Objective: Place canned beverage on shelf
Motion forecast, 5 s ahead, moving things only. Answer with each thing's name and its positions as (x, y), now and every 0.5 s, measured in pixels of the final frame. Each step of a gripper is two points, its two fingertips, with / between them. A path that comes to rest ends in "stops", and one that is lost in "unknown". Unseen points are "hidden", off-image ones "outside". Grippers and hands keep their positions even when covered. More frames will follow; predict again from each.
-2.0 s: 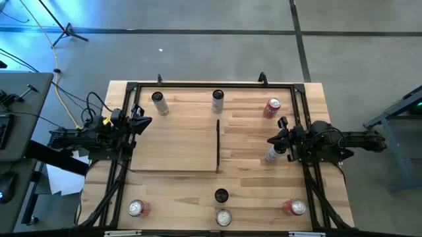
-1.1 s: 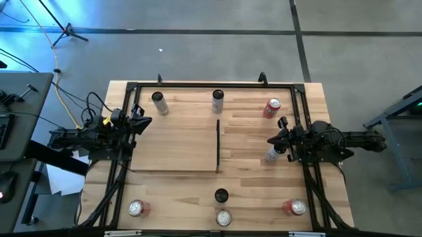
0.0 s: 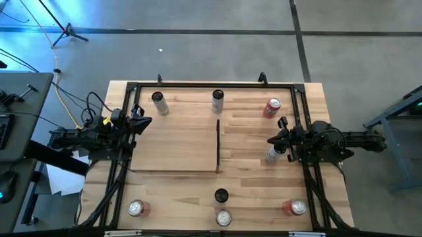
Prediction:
robot's right gripper: (267, 141)/(267, 141) (267, 140)/(267, 140) (268, 130)/(268, 130) (276, 121)/(276, 121) (275, 116)/(275, 116) (282, 117)/(282, 117) (283, 95)/(283, 95) (282, 104)/(282, 104) (284, 97)/(284, 97) (275, 99)/(276, 99) (269, 100)/(277, 97)

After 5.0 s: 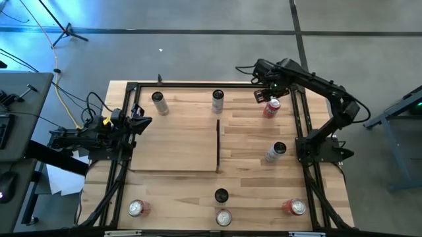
robot's right gripper: (269, 100)/(277, 97) (269, 104)/(279, 103) (271, 104)/(281, 103) (273, 104)/(283, 103) (269, 105)/(280, 103) (271, 106)/(282, 103) (268, 106)/(279, 103) (267, 107)/(276, 104) (265, 109)/(274, 108) (264, 111)/(271, 109) (262, 108)/(274, 105)

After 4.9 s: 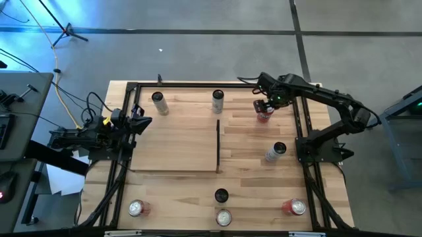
red soda can: (266, 113) (266, 113) (266, 113) (264, 116) (261, 116) (253, 115) (245, 117) (241, 127) (239, 145) (238, 155) (235, 153)
robot's right gripper: (263, 110)/(275, 107) (261, 109)/(273, 105) (260, 111)/(272, 107) (259, 113)/(269, 111) (257, 114)/(269, 112) (249, 110)/(261, 109) (243, 112)/(255, 110) (238, 120)/(250, 117) (234, 143)/(246, 139) (233, 153)/(244, 147) (230, 150)/(241, 144)

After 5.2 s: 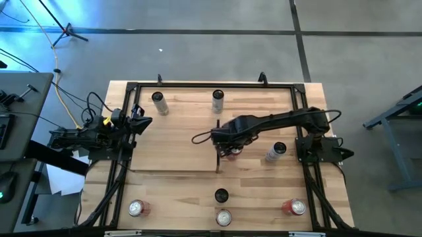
robot's right gripper: (229, 150)/(240, 145) (229, 151)/(241, 145) (232, 150)/(245, 144) (234, 149)/(246, 143) (233, 148)/(245, 143) (234, 149)/(250, 142) (235, 149)/(252, 143) (233, 149)/(251, 142) (230, 155)/(248, 152) (233, 152)/(251, 149) (232, 149)/(249, 146)

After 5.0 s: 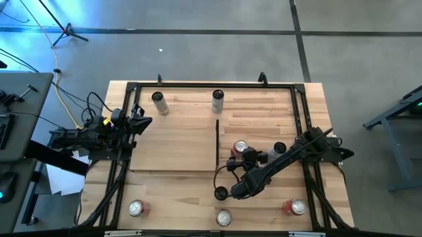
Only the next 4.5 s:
red soda can: (239, 149) (238, 149) (239, 147) (239, 142) (235, 132) (221, 122) (201, 121) (193, 130) (190, 136) (189, 139)
robot's right gripper: (232, 149)/(249, 146) (234, 148)/(245, 145) (236, 147)/(246, 144) (236, 140)/(247, 137) (233, 132)/(243, 126) (218, 122)/(228, 114) (199, 121)/(207, 113) (190, 131)/(198, 121) (187, 138)/(194, 128) (186, 141)/(192, 131)

